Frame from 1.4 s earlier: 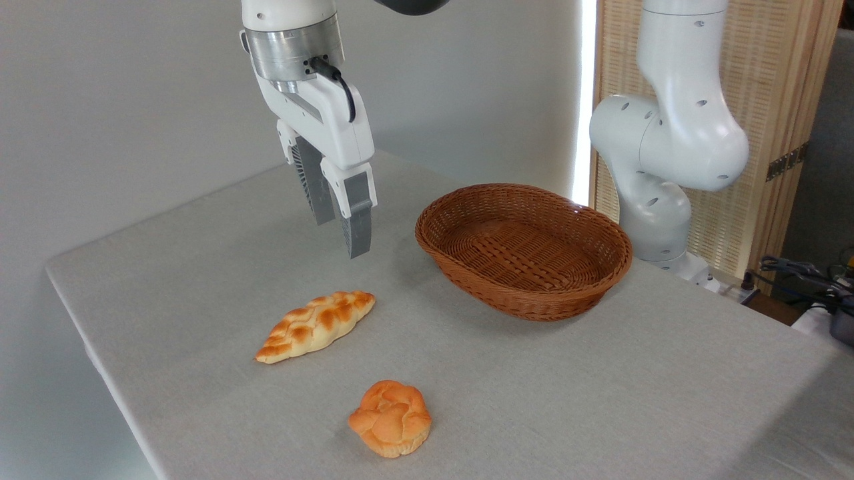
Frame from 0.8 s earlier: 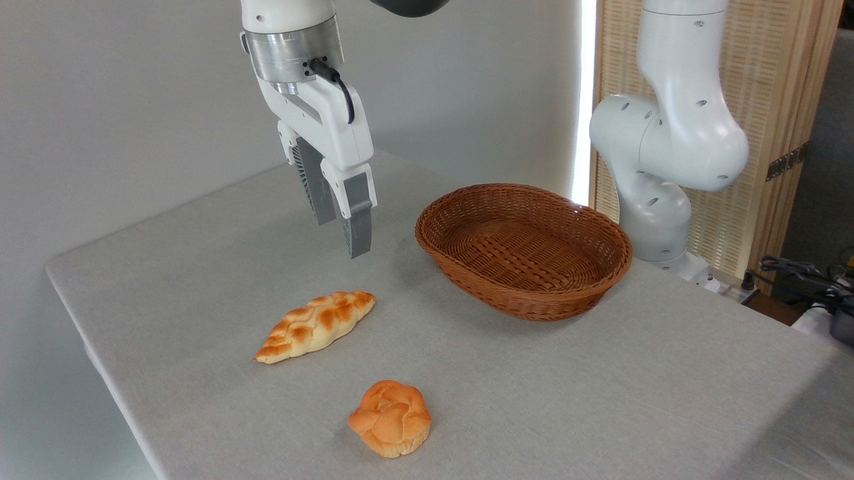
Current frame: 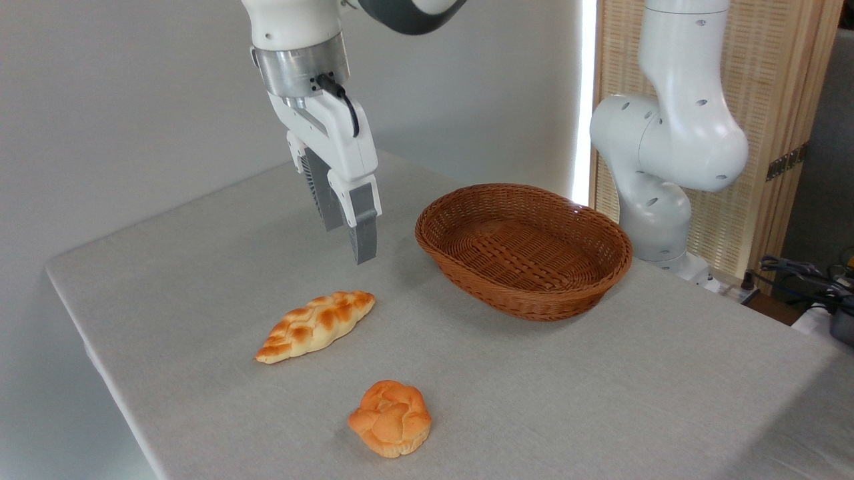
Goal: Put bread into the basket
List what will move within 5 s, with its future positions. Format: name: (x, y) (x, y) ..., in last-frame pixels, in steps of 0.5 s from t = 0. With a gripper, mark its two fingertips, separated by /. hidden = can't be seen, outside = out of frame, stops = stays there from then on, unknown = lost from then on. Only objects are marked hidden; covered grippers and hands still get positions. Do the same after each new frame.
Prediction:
long braided bread: (316, 327) (316, 327) (316, 327) (316, 327) (316, 327) (316, 327) (313, 322) (305, 310) (325, 240) (408, 200) (459, 197)
robot gripper: (335, 228)/(367, 261) (313, 262)/(346, 297) (302, 285)/(338, 319) (301, 293)/(335, 327) (305, 299)/(334, 327) (309, 305)/(334, 328) (308, 303)/(330, 322) (302, 292)/(322, 308) (323, 221)/(344, 235) (401, 184)/(423, 194) (448, 184)/(473, 191)

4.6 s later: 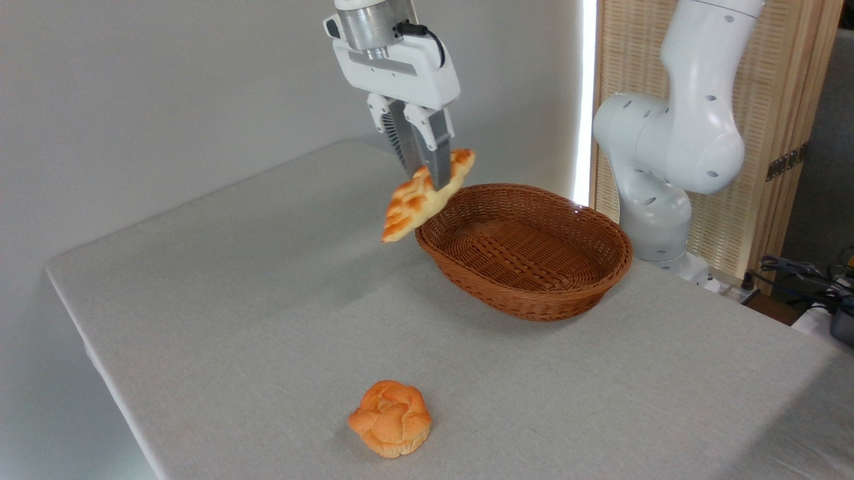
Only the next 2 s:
long braided bread: (427, 195) (467, 197) (472, 209) (483, 239) (483, 239)
robot gripper: (419, 179)/(442, 188) (455, 185)/(480, 192) (456, 189)/(485, 197) (432, 185)/(469, 202) (359, 185)/(398, 208)

